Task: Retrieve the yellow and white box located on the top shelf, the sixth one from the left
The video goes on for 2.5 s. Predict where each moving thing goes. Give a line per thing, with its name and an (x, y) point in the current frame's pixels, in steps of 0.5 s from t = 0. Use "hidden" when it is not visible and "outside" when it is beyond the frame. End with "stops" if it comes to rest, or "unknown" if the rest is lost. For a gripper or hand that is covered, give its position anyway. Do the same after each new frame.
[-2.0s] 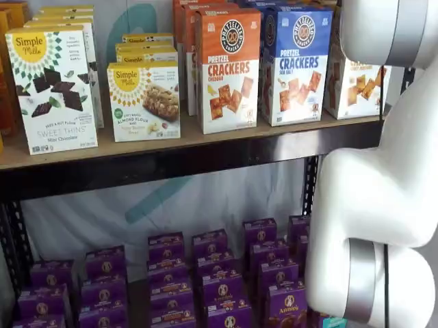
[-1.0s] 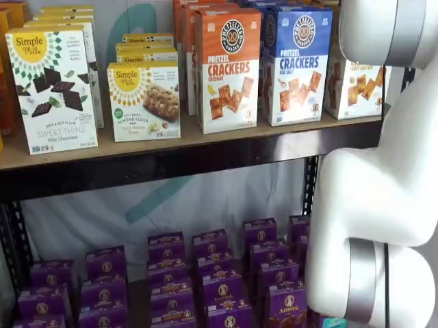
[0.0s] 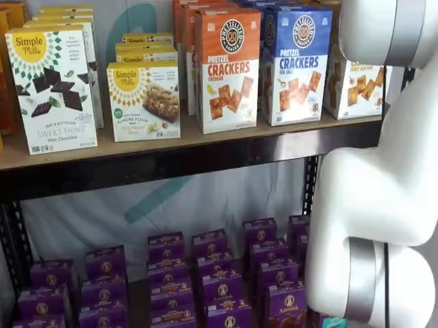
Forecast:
yellow and white pretzel cracker box: (358, 63) (363, 64) (368, 66) (373, 71) (376, 82) (377, 89)

